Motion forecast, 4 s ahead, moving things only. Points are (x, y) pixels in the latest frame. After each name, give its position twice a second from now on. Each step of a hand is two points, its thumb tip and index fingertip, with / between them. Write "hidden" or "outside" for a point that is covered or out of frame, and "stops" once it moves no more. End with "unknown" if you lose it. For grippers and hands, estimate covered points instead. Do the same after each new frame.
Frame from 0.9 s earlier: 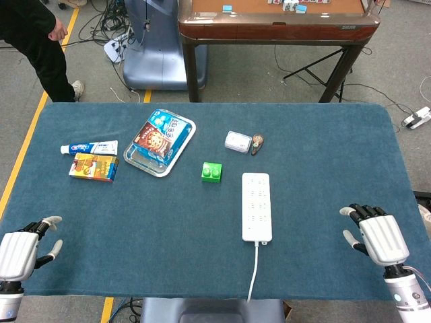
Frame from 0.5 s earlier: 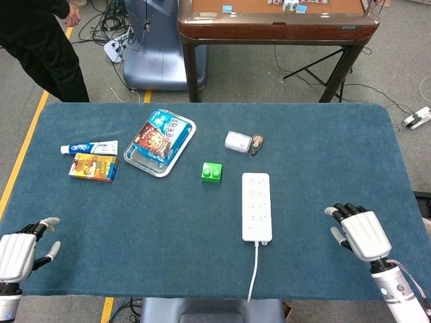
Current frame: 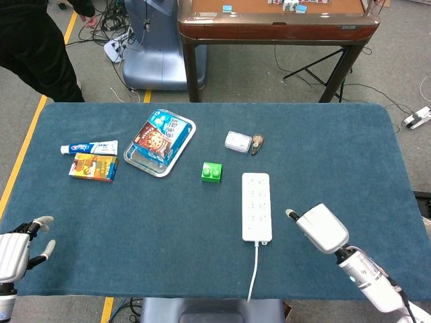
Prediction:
right robot hand: (302, 229)/(288, 212) (281, 234)/(265, 220) (274, 235)/(255, 221) (274, 238)/(256, 225) (274, 240)/(258, 228) (273, 240)/(257, 228) (274, 238)/(258, 226) (296, 232)/(279, 213) (335, 224)/(323, 201)

